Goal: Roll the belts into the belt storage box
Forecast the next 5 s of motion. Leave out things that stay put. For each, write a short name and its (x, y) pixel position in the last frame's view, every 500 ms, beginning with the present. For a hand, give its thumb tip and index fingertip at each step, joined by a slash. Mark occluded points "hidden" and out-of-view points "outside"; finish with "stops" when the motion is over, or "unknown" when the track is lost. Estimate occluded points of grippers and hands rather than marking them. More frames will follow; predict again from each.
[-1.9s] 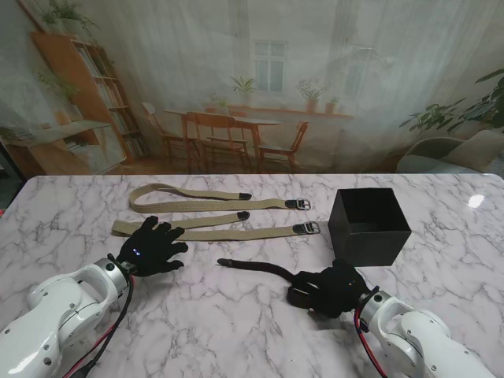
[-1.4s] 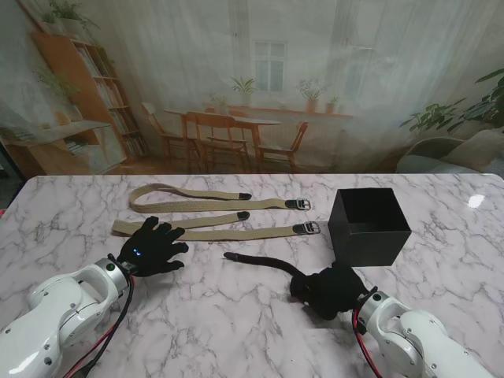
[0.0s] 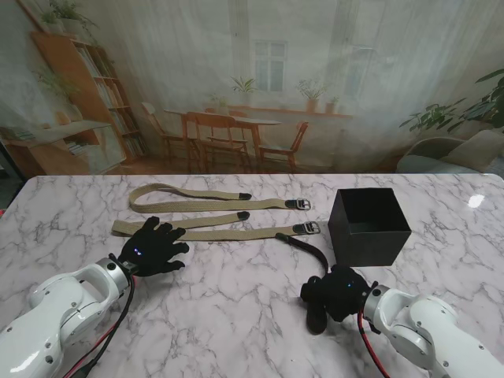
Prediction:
black belt: (316, 290) (312, 294) (312, 292) (314, 291) (311, 297) (307, 302) (307, 300) (307, 299) (307, 298) (307, 299) (313, 290)
right robot hand: (311, 306)/(303, 292) (310, 312)/(302, 298) (312, 309)/(305, 294) (315, 305)/(309, 287) (311, 306)/(306, 287) (306, 307)/(302, 287) (304, 305)/(300, 284) (303, 303)/(299, 282) (302, 301)/(299, 279) (302, 302)/(298, 279) (308, 294)/(305, 271)

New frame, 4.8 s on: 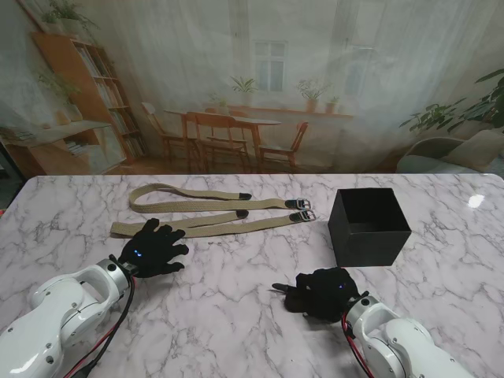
black belt: (307, 299) (323, 273) (347, 225) (373, 205) (375, 211) (371, 218) (366, 222) (365, 226) stops
left robot hand: (183, 266)/(187, 250) (183, 265)/(187, 249) (182, 264)/(187, 247) (183, 264)/(187, 247) (184, 264)/(188, 248) (185, 265)/(189, 249) (185, 266)/(190, 250) (186, 266)/(190, 250) (182, 261)/(186, 245) (148, 243)/(154, 221) (127, 242)/(131, 211)
right robot hand: (302, 302)/(298, 280) (319, 278)/(315, 255) (344, 232)/(338, 210) (369, 209)/(359, 185) (372, 213)/(362, 191) (368, 218)/(357, 198) (363, 220)/(350, 196) (362, 219)/(351, 190) (367, 220)/(361, 183) (358, 225)/(351, 192) (352, 237)/(344, 207)

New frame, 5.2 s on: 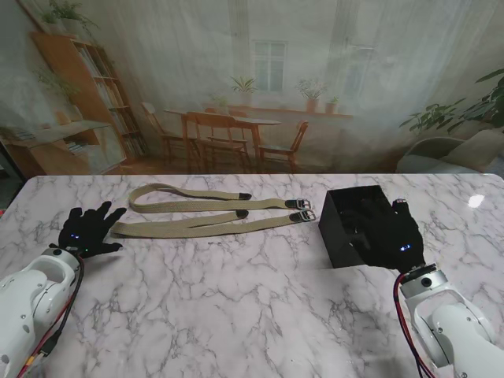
khaki woven belt: (208, 225) (208, 225) (208, 226) (207, 227) (206, 228) (205, 231) (205, 235) (205, 240) (206, 251) (213, 256) (223, 257)
left robot hand: (121, 246)/(124, 210) (123, 237)/(129, 208) (121, 242)/(128, 220) (121, 238)/(128, 214) (118, 241)/(123, 221) (118, 243)/(123, 225) (119, 245)/(127, 228) (122, 250)/(132, 233) (129, 267)/(140, 252) (149, 270)/(162, 257) (174, 268)/(188, 254)
right robot hand: (351, 243)/(343, 213) (350, 247)/(343, 217) (349, 250)/(346, 220) (350, 250)/(349, 222) (350, 250)/(349, 222) (349, 251)/(347, 223) (347, 252)/(345, 224) (343, 256)/(339, 228) (305, 281)/(299, 250) (256, 301)/(251, 263) (229, 308)/(225, 264)

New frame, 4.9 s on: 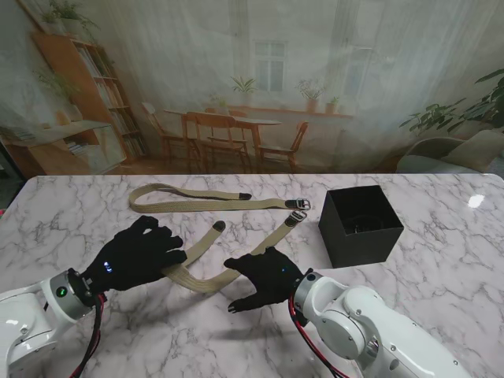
khaki woven belt: (221, 258) (230, 254) (232, 253) (232, 255) (229, 259) (222, 264) (222, 265) (228, 264) (228, 265) (227, 265) (226, 269)
left robot hand: (170, 271)/(184, 257) (194, 252)/(209, 238) (203, 245)/(220, 229) (192, 239)/(207, 224) (177, 239)/(191, 225) (166, 248)/(180, 235) (170, 251)/(185, 238) (184, 248)/(199, 234) (184, 246)/(200, 233) (175, 246)/(189, 234) (162, 254)/(175, 242)
right robot hand: (230, 309)/(225, 264) (224, 307)/(221, 263) (219, 297)/(215, 258) (217, 300)/(217, 274) (224, 302)/(224, 282) (235, 300)/(236, 273) (229, 298)/(232, 263) (208, 301)/(208, 260) (202, 310)/(201, 289) (212, 304)/(211, 290) (247, 299)/(245, 285)

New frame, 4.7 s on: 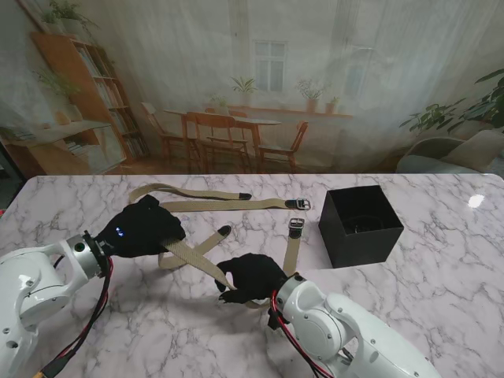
khaki woven belt: (226, 265) (226, 271) (227, 276) (228, 285) (228, 290) (231, 292) (235, 294) (236, 294) (237, 293) (238, 292) (233, 287)
left robot hand: (169, 249)/(183, 236) (157, 258)/(170, 245) (146, 268)/(156, 254) (130, 271)/(141, 257) (115, 272)/(126, 257) (110, 274)/(120, 258) (113, 279)/(118, 259) (114, 270)/(123, 238) (123, 277)/(135, 248) (119, 280)/(129, 261) (108, 274)/(118, 258)
right robot hand: (220, 298)/(220, 286) (264, 299)/(261, 285) (308, 300)/(302, 284) (336, 308)/(330, 289) (347, 316)/(342, 295) (353, 312)/(346, 294) (354, 306)/(346, 289) stops

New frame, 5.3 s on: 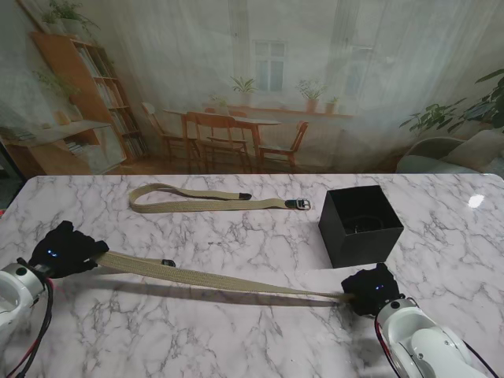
khaki woven belt: (227, 281) (218, 280) (215, 276) (209, 276) (213, 277) (221, 298) (221, 298) (221, 297) (220, 296) (216, 293) (215, 293)
left robot hand: (97, 265)/(107, 248) (84, 261)/(95, 246) (84, 257)/(94, 240) (76, 261)/(86, 242) (83, 259)/(91, 239) (113, 260)/(121, 235) (102, 279)/(106, 260) (108, 290)/(115, 267) (109, 296)/(118, 272) (88, 287)/(95, 270) (94, 275)/(98, 255)

